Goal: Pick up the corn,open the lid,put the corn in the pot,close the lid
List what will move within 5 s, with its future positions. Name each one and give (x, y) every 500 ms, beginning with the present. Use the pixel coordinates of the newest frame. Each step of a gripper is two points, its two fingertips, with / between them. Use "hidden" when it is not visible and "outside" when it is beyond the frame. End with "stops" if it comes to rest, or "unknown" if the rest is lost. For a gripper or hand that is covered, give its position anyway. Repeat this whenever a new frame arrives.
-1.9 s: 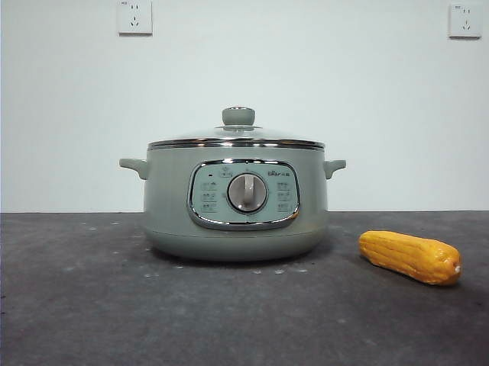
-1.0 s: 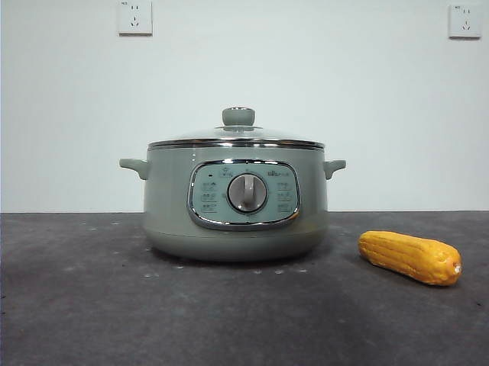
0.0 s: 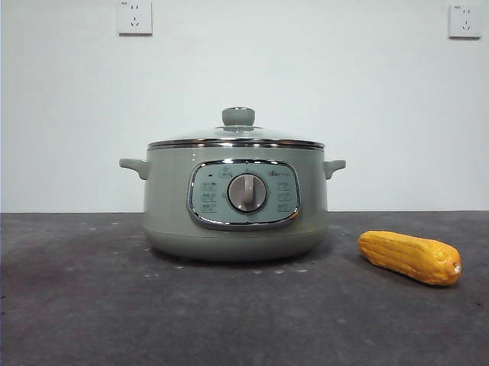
yellow corn cob: (410, 257) (410, 257) (410, 257) (410, 257) (410, 256) (423, 163) (455, 40) (471, 1) stops
left gripper: outside outside outside outside outside outside (180, 49)/(228, 18) (208, 104)/(256, 87) (217, 125)/(265, 115) (224, 124)/(257, 119) (223, 123)/(255, 119)
right gripper: outside outside (421, 88)/(482, 87) (403, 198)/(449, 198) (399, 246)/(429, 245) (415, 151)/(440, 150) outside outside outside outside outside

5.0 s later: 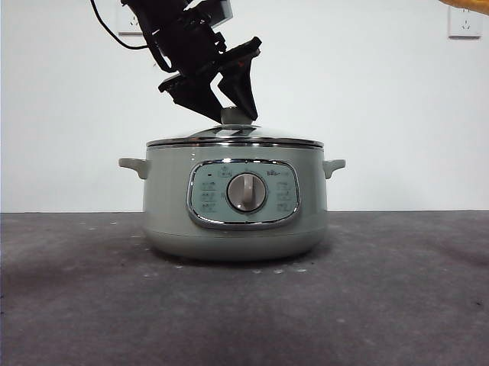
yellow corn cob: (472, 1) (452, 5) (340, 25) (247, 112) hidden hidden hidden hidden hidden hidden hidden
glass pot lid with green knob: (235, 133) (210, 34) hidden hidden hidden hidden (93, 5) (138, 26) (212, 85) (238, 122) (237, 131)
left gripper: (223, 123)/(255, 119) outside outside outside outside outside outside (151, 16)/(199, 12) (195, 65)/(233, 61) (227, 107)/(258, 104) (226, 118)/(257, 116)
right gripper: outside outside (310, 15)/(333, 21) (243, 102)/(262, 106) (235, 174)/(255, 175) (231, 174)/(260, 175) outside outside outside outside outside

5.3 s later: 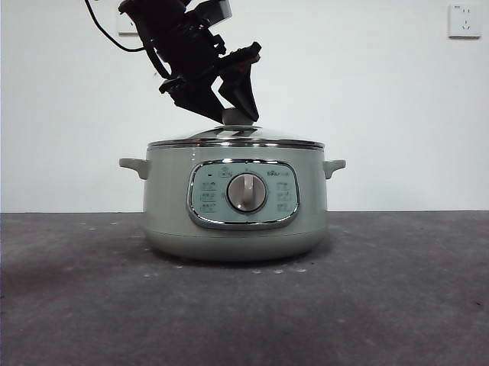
left gripper: (225, 124)/(257, 120) (220, 125)/(258, 121) (186, 67)/(228, 51) outside outside outside outside outside outside outside outside

